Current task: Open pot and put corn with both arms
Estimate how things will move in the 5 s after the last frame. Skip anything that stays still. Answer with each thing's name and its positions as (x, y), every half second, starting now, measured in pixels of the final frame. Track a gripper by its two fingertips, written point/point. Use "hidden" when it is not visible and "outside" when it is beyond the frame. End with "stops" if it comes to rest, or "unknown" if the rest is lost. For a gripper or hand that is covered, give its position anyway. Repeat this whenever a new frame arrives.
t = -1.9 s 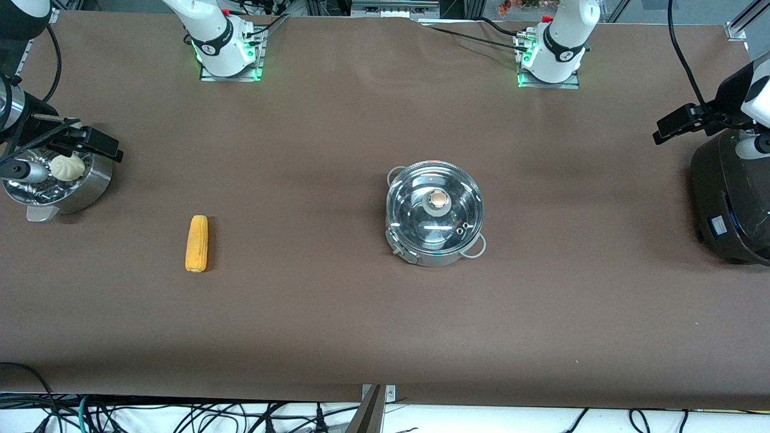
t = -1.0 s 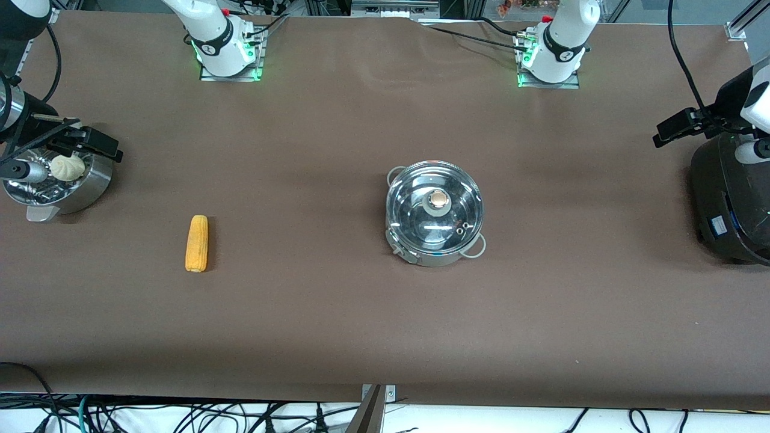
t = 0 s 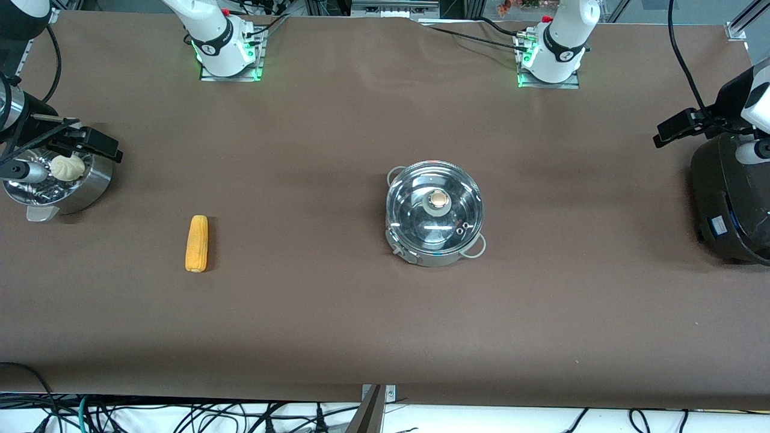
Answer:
robot's left gripper: (657, 142)/(704, 134) (657, 142)/(704, 134) (657, 143)/(704, 134) (656, 143)/(703, 134) (635, 149)/(682, 143) (599, 154)/(645, 151) (527, 173)/(569, 170) (463, 187)/(501, 181) (424, 190)/(462, 186) (419, 206)/(456, 204) (420, 206)/(457, 207)
robot's right gripper: (72, 153)/(117, 158) (66, 153)/(111, 159) (71, 161)/(116, 166) (92, 182)/(134, 188) (115, 219)/(153, 222) (155, 247)/(189, 250) (169, 262)/(202, 264) (181, 261)/(213, 262) (175, 259)/(207, 256) (178, 253)/(209, 250) (187, 252)/(207, 249)

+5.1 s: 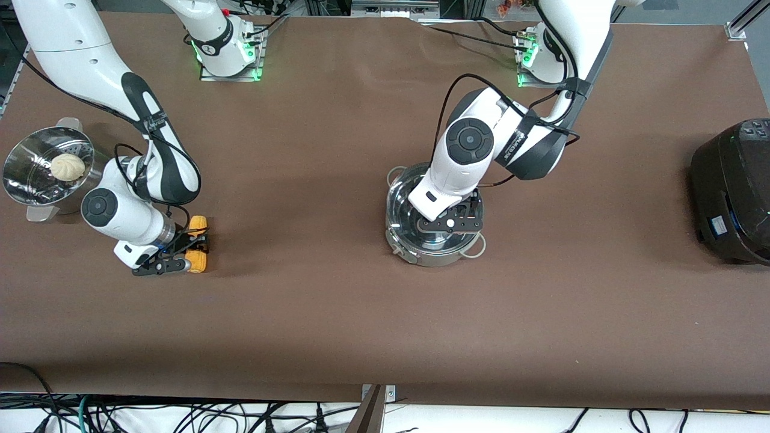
yellow corn cob: (197, 243) (193, 244) (189, 235) (191, 226) (196, 226) (202, 225) (208, 224) (215, 223) (226, 221) (246, 216) (282, 209)
glass pot lid with knob: (436, 206) (436, 206) (436, 206) (436, 206) (436, 206) (436, 206) (436, 206) (436, 206) (437, 206) (440, 207) (469, 208)
robot's left gripper: (420, 207)/(457, 208) (421, 207)/(457, 208) (425, 199)/(461, 200) (427, 198)/(461, 199) (426, 198)/(460, 199) (425, 198)/(456, 198) (424, 199)/(453, 200) (428, 200)/(448, 200) (428, 200)/(447, 200) (429, 200)/(448, 201) (444, 190)/(464, 190)
robot's right gripper: (189, 252)/(205, 250) (185, 254)/(199, 252) (182, 244)/(195, 242) (185, 235)/(198, 233) (198, 233)/(212, 232) (197, 235)/(211, 233) (202, 234)/(216, 233) (208, 234)/(221, 232) (216, 233)/(230, 231) (234, 228)/(249, 228) (259, 221)/(273, 220)

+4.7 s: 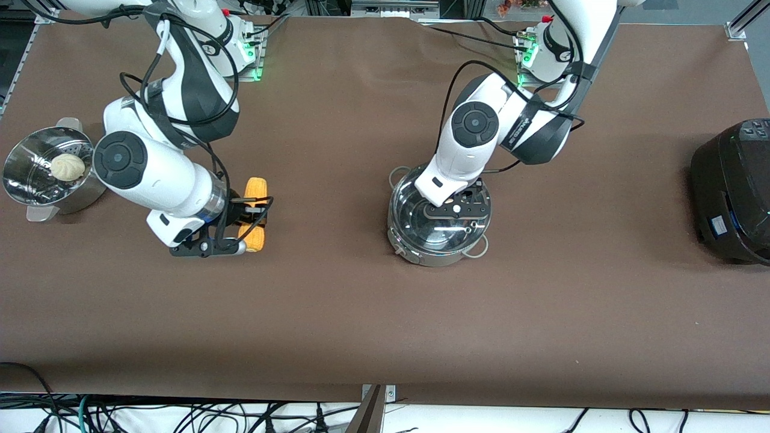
yellow corn cob: (254, 214) (301, 205) (349, 197) (386, 194) (407, 202) (428, 211) (437, 215) stops
glass pot lid with knob: (442, 207) (487, 209) (532, 211) (563, 214) (569, 218) (575, 221) stops
robot's left gripper: (434, 197)/(453, 198) (456, 190)/(477, 190) (520, 201)/(541, 203) (575, 209)/(594, 214) (584, 217)/(601, 221) (577, 214)/(594, 219) (579, 208)/(610, 216) (631, 178)/(671, 186) (683, 116)/(734, 126) (679, 121)/(730, 131) (679, 122)/(730, 131)
robot's right gripper: (246, 224)/(260, 224) (268, 218)/(282, 218) (327, 202)/(341, 203) (397, 199)/(411, 201) (417, 215)/(431, 215) (428, 219)/(441, 218) (429, 222)/(441, 220) (428, 222)/(440, 221) (421, 219)/(454, 215) (412, 213)/(447, 209) (350, 211)/(391, 210)

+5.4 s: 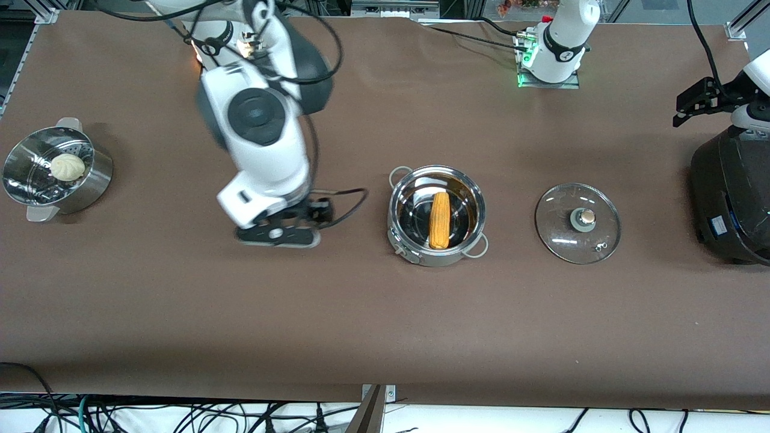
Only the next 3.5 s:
robot's right gripper: (273, 221)/(317, 225) (142, 235)/(183, 253) (59, 201)/(99, 224) (50, 182)/(93, 192) (58, 167)/(100, 174) (62, 168)/(106, 172) (49, 170)/(93, 174) (54, 165)/(97, 168)

